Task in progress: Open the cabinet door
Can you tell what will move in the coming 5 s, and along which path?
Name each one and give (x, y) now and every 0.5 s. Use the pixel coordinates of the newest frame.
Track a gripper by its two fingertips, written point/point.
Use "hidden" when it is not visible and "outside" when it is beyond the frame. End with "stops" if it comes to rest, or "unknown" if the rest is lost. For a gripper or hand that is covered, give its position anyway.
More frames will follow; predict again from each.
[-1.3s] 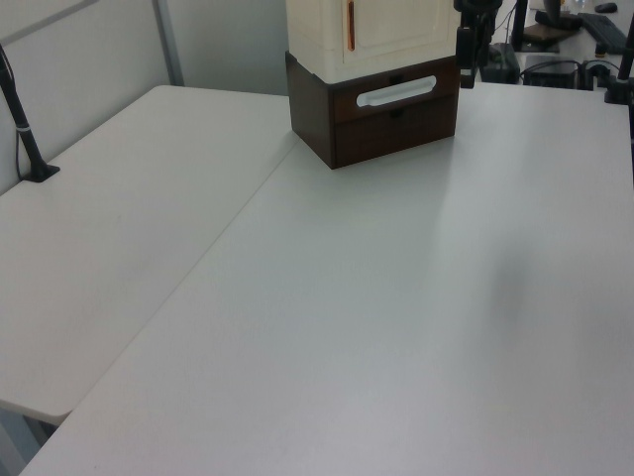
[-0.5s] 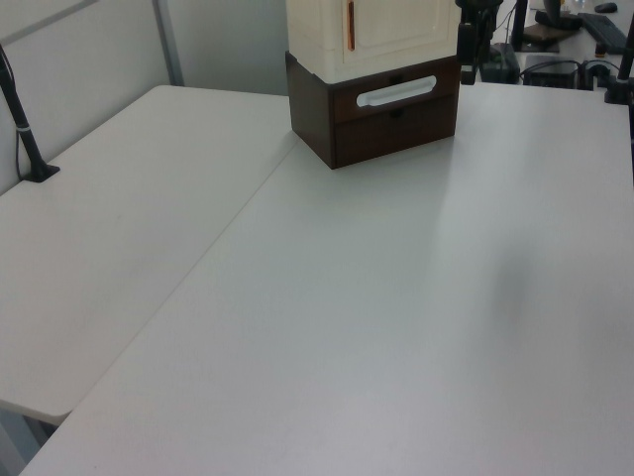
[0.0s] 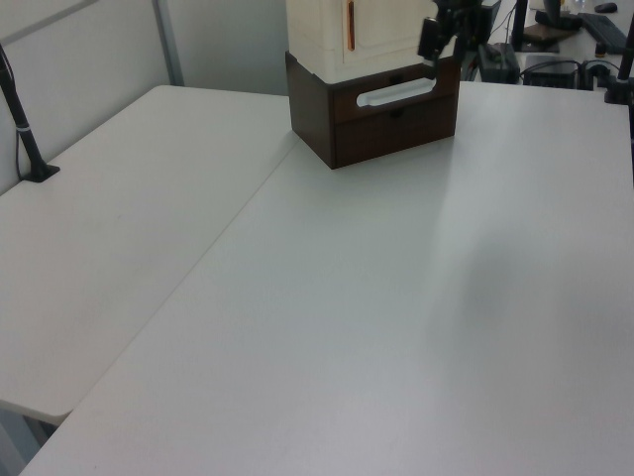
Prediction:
cream cabinet door: (399, 12) (399, 12) (399, 12) (399, 12) (399, 12) (399, 12) (398, 12) (397, 12) (403, 15) (411, 18) (418, 21)
gripper: (457, 62)/(431, 80) (421, 29)/(385, 39) (405, 21)/(372, 28) (385, 25)/(354, 28) (368, 17)/(339, 18) (361, 16)/(335, 20) (356, 17)/(338, 21) (349, 20)/(344, 22) (359, 26)/(353, 27) (392, 37)/(365, 41) (414, 19)/(375, 27)

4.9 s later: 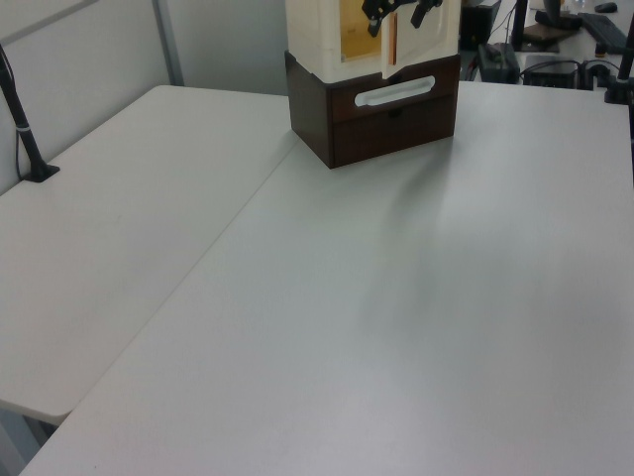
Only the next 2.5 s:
cream cabinet door: (417, 21) (419, 21) (419, 22) (429, 23) (459, 24) (478, 23)
gripper: (412, 26)/(372, 34) outside outside outside/(369, 5) (427, 1)/(397, 14) (458, 37)/(443, 56)

